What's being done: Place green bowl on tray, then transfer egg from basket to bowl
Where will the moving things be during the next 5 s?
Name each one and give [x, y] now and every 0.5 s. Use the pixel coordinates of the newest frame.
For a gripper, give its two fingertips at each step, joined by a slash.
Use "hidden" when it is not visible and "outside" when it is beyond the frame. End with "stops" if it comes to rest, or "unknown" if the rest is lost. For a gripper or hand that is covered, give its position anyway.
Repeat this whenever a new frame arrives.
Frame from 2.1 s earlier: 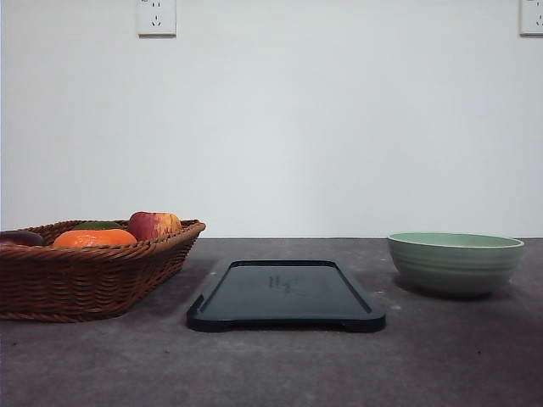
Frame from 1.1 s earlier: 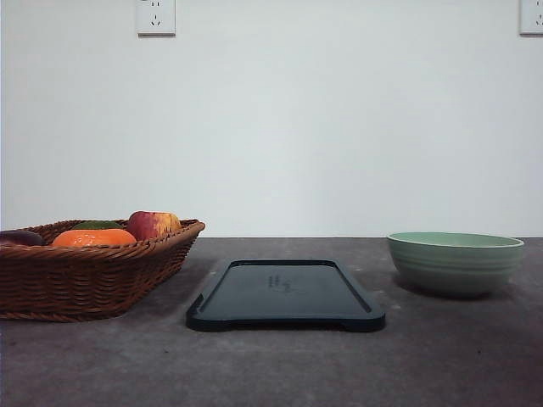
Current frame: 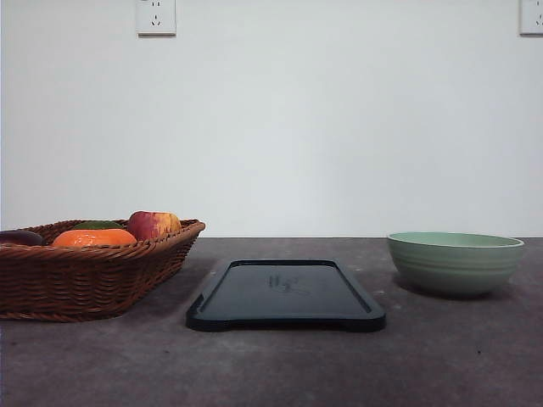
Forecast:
green bowl: [456, 265] [456, 265] [456, 265] [456, 265] [457, 264] [458, 264] [451, 240] [377, 197] [300, 204] [281, 244] [275, 260]
robot's right gripper: outside outside outside [535, 144]/outside [503, 201]/[535, 207] [508, 256]/[525, 259] [522, 252]/[522, 252] [412, 175]/[412, 175] [328, 199]/[328, 199] [324, 241]/[324, 241] [306, 245]/[317, 247]

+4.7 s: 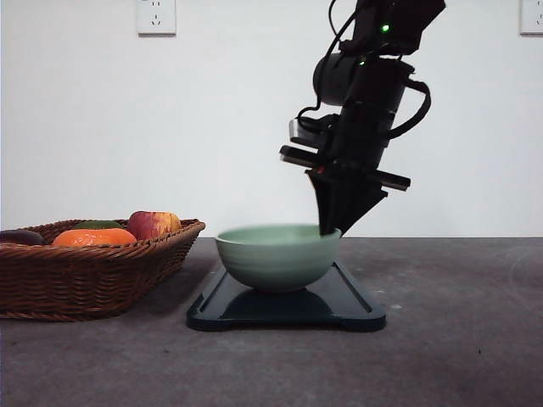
robot's left gripper: outside outside outside outside outside [27, 188]/[61, 179] [103, 219]/[132, 216] [98, 257]/[133, 256] [93, 267]/[128, 266] [98, 269]/[121, 269] [98, 271]/[116, 271]
robot's right gripper: [313, 247]/[323, 249] [314, 225]/[325, 226] [329, 204]/[341, 206] [413, 214]/[426, 217] [465, 206]/[479, 209] [460, 201]/[473, 205] stops

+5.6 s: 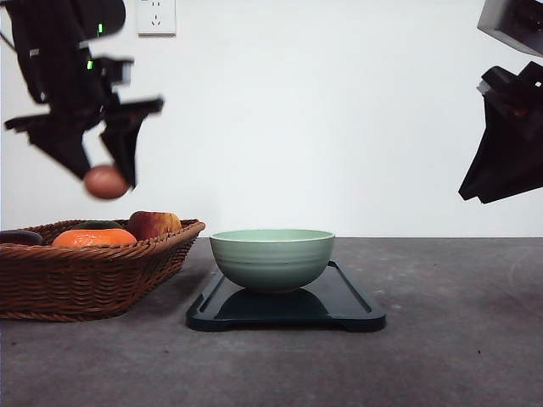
brown egg: [106, 181] [206, 134] [259, 168] [267, 227] hidden hidden hidden hidden hidden hidden hidden
robot's left gripper: [111, 196]/[129, 193] [221, 130]/[237, 122] [269, 176]/[286, 172] [278, 241]/[295, 239] [284, 266]/[302, 265] [275, 267]/[307, 265] [269, 216]/[300, 213] [213, 159]/[242, 153] [84, 159]/[115, 152] [3, 181]/[39, 174] [16, 192]/[16, 192]
robot's right gripper: [457, 198]/[470, 201] [457, 198]/[470, 201] [457, 198]/[471, 201] [457, 198]/[471, 201] [457, 198]/[471, 201] [457, 198]/[471, 201] [457, 198]/[470, 201] [457, 198]/[470, 201] [453, 196]/[465, 200] [452, 196]/[465, 200] [455, 198]/[456, 198]

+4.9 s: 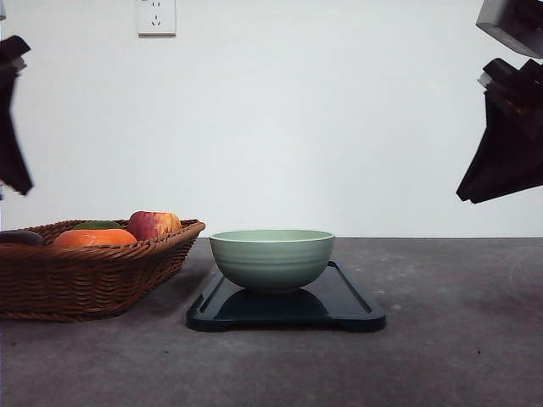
robot's left gripper: [14, 192]/[17, 191] [16, 192]/[16, 192] outside outside outside stops
robot's right gripper: [457, 199]/[458, 200] [449, 192]/[450, 192] [449, 191]/[450, 191] [449, 191]/[450, 191] [449, 191]/[449, 191] [449, 191]/[449, 191] [475, 155]/[476, 156] outside outside outside outside

